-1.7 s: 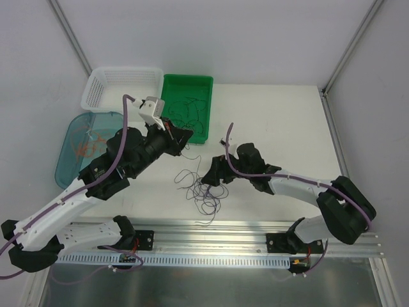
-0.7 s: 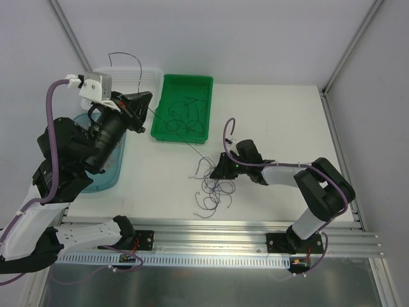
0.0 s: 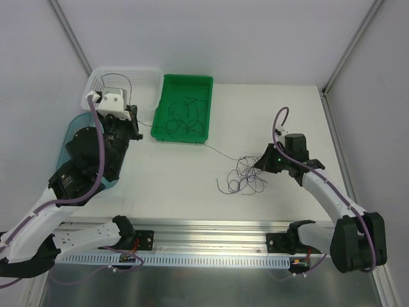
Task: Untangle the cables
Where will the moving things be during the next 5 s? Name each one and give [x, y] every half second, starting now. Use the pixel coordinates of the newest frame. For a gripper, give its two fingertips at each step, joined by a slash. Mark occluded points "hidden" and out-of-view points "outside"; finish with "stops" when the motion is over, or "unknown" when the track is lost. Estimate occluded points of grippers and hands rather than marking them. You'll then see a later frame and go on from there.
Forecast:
thin black cable: [192, 142] [223, 153] [240, 141] [243, 143] [231, 170] [233, 174] [229, 178] [229, 179] [227, 179] [222, 176] [207, 174]
thin purple cable: [235, 183] [254, 172] [257, 174] [258, 174] [261, 175] [257, 178] [257, 178] [257, 178] [257, 178] [255, 176] [240, 176]
long thin purple cable: [247, 176] [267, 161] [287, 143] [292, 134] [261, 164] [246, 177] [243, 180] [243, 182] [242, 186] [251, 178] [264, 168]
thin purple cable: [251, 173] [272, 152] [293, 130] [296, 122] [263, 153] [249, 164] [245, 168] [245, 171] [244, 173] [257, 166] [275, 160]
robot's left gripper: [135, 104]/[135, 105] [153, 156]/[154, 156] [155, 169]/[155, 169] [156, 177]/[157, 176] [158, 173]/[173, 171] [185, 164]/[198, 176] [216, 160]/[224, 178] [238, 160]/[241, 178] [247, 172]/[247, 173] [216, 169]/[216, 169] [176, 161]/[176, 161]
robot's right gripper: [255, 165]/[255, 165] [280, 138]/[280, 138] [318, 112]/[318, 112] [338, 89]/[338, 89] [276, 129]/[276, 129] [261, 143]/[261, 143] [255, 148]/[255, 148] [253, 152]/[253, 152] [253, 153]/[253, 153] [275, 145]/[275, 145] [304, 139]/[304, 139]

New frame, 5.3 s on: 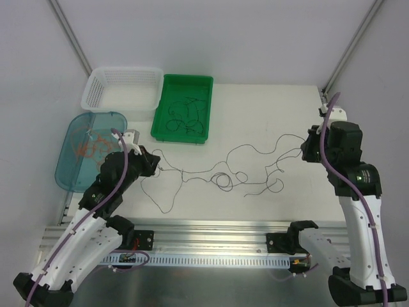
thin black cable: [185, 174] [154, 135] [161, 132] [169, 109] [179, 54] [187, 80] [187, 108] [186, 118] stops
thin purple cable: [217, 180] [182, 178] [177, 182] [174, 184] [174, 184] [174, 184] [174, 184] [174, 184] [174, 184] [174, 184] [178, 185]
long thin purple cable: [265, 171] [268, 187] [264, 190] [261, 193] stops
thin purple cable: [281, 163] [270, 174] [265, 182] [262, 188] stops
robot's left gripper: [159, 156]/[159, 156] [148, 103]/[148, 103] [165, 97]/[165, 98] [162, 59]/[163, 59] outside [179, 32]/[179, 33] [176, 95]/[183, 96] [156, 108]/[178, 108] [162, 164]/[183, 163] [169, 183]/[186, 183] [180, 185]/[183, 186]
robot's right gripper: [304, 145]/[304, 145] [285, 164]/[286, 164] [243, 168]/[254, 164] [231, 174]/[244, 165] [236, 176]/[249, 166] [239, 185]/[252, 174] [239, 188]/[253, 178] [244, 192]/[258, 182] [247, 192]/[261, 181] stops

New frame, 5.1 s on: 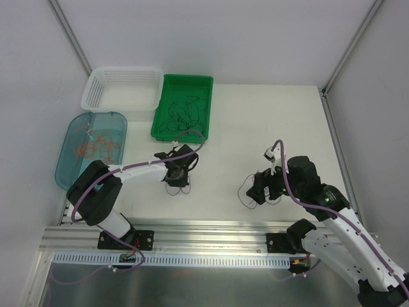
thin purple cable: [178, 185] [182, 156] [152, 100] [144, 87] [147, 97] stops
long thin purple cable: [261, 193] [261, 193] [261, 193] [261, 193] [261, 192] [260, 191] [241, 192] [216, 178] [219, 187] stops
thin purple cable: [263, 191] [263, 191] [263, 191] [263, 191] [263, 190] [262, 187] [245, 189] [219, 175] [216, 192] stops
robot's left gripper: [181, 185]/[182, 186] [188, 157]/[189, 157] [147, 81]/[147, 81] [119, 79]/[138, 71] [139, 107]/[159, 100] [164, 162]/[183, 163] [180, 181]/[198, 182] [185, 179]/[202, 182] [186, 185]/[203, 188] [200, 174]/[212, 181] [212, 180]/[213, 181]
robot's right gripper: [247, 193]/[262, 183] [246, 192]/[261, 183] [246, 191]/[261, 182] [245, 192]/[260, 183] [259, 179]/[277, 180] [269, 182]/[275, 184] [249, 178]/[249, 178] [234, 156]/[239, 153] [241, 176]/[256, 172] [243, 181]/[259, 176] [242, 182]/[258, 177]

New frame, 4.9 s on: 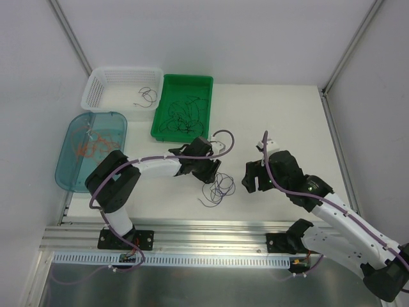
long thin purple cable: [219, 187] [217, 184] [208, 175] [201, 169] [193, 165] [191, 164] [185, 161] [188, 151] [137, 160] [137, 147] [139, 104]
thin purple cable: [216, 192] [216, 192] [215, 193] [213, 193] [205, 191] [204, 191] [206, 189] [263, 160] [292, 140] [266, 154] [248, 173]
robot's left gripper: [208, 176]/[214, 181] [209, 173]/[210, 173] [194, 155]/[195, 155] [181, 142]/[182, 142] [170, 121]/[171, 121] [170, 120]/[171, 120] [152, 115]/[153, 115] [109, 122]/[110, 121] [103, 130]/[104, 130] [124, 119]/[125, 119] [116, 53]/[117, 52]
robot's right gripper: [243, 181]/[259, 176] [234, 185]/[249, 182] [228, 181]/[241, 180] [222, 185]/[235, 185] [214, 186]/[226, 185] [204, 190]/[213, 188] [212, 187]/[212, 187] [272, 159]/[272, 159] [299, 136]/[299, 136] [275, 145]/[275, 145] [256, 170]/[256, 170]

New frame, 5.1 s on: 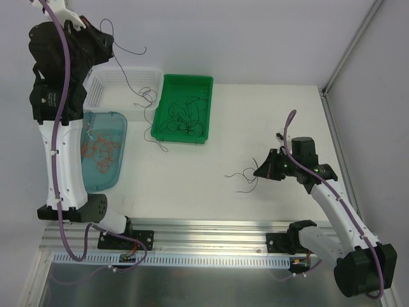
long thin purple cable: [137, 90] [128, 80] [136, 100] [138, 105] [136, 103] [134, 102] [136, 97] [133, 98] stops
thin purple cable: [245, 177] [244, 180] [244, 182] [244, 182] [244, 182] [244, 182] [244, 182] [242, 181] [228, 178] [212, 184] [202, 193]
robot's left gripper: [111, 36]/[112, 36] outside [120, 63]/[126, 61] [117, 101]/[133, 92] [129, 119]/[137, 113] [136, 118]/[137, 118] [126, 81]/[127, 81] [127, 96]/[145, 86] [189, 135]/[203, 145] [197, 159]/[204, 181] [201, 174]/[203, 188]
robot's right gripper: [255, 173]/[255, 173] [254, 176]/[254, 176] [254, 178]/[254, 178] [254, 178]/[254, 178] [254, 179]/[254, 179] [254, 179]/[254, 179] [254, 179]/[254, 179] [254, 176]/[254, 176] [240, 172]/[240, 172] [220, 178]/[220, 178] [209, 184]/[209, 184]

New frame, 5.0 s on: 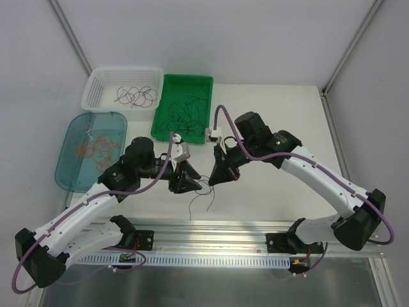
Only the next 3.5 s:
thin purple cable: [202, 193] [204, 191] [186, 129] [167, 117] [149, 107] [132, 97] stops
robot's left gripper: [201, 177]/[202, 186] [201, 178]/[201, 179] [177, 120]/[177, 121] [126, 73]/[127, 73] [109, 100]/[128, 89] [95, 141]/[122, 136] [92, 189]/[120, 188] [86, 202]/[114, 197]
robot's right gripper: [209, 183]/[209, 183] [210, 185]/[211, 176] [235, 177]/[250, 161] [238, 181]/[256, 170] [245, 177]/[265, 168] [279, 165]/[305, 165] [310, 176]/[335, 181] [317, 180]/[342, 185]

